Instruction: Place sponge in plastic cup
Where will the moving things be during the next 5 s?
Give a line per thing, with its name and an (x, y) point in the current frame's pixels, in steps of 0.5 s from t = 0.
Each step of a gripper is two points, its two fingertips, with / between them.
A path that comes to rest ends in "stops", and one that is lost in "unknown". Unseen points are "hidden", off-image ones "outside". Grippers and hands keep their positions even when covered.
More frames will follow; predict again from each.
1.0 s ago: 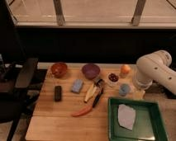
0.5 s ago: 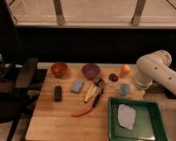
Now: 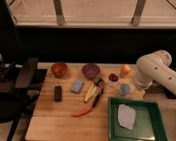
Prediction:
robot's right gripper: (135, 99)/(131, 83) (135, 99)/(131, 83) (135, 99)/(131, 83) (128, 95)/(121, 80) (108, 94)/(98, 80) (104, 94)/(94, 80) (101, 92)/(91, 79) (90, 89)/(80, 78) (85, 88)/(75, 79) (84, 89)/(74, 80) (81, 91)/(71, 82)

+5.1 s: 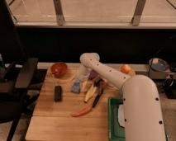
blue sponge: (77, 86) (77, 87) (80, 83) (88, 75) (101, 70) (106, 69) (110, 70) (119, 74) (123, 79) (124, 83) (124, 84)
robot's right gripper: (81, 91)/(71, 83) (79, 93)/(73, 88) (79, 88)/(76, 86) (87, 78)/(84, 75) (104, 73)/(102, 70) (105, 73)/(103, 70) (110, 73)/(109, 70) (118, 78)/(117, 74) (121, 82)/(120, 78) (124, 88)/(122, 80) (125, 94)/(121, 78)

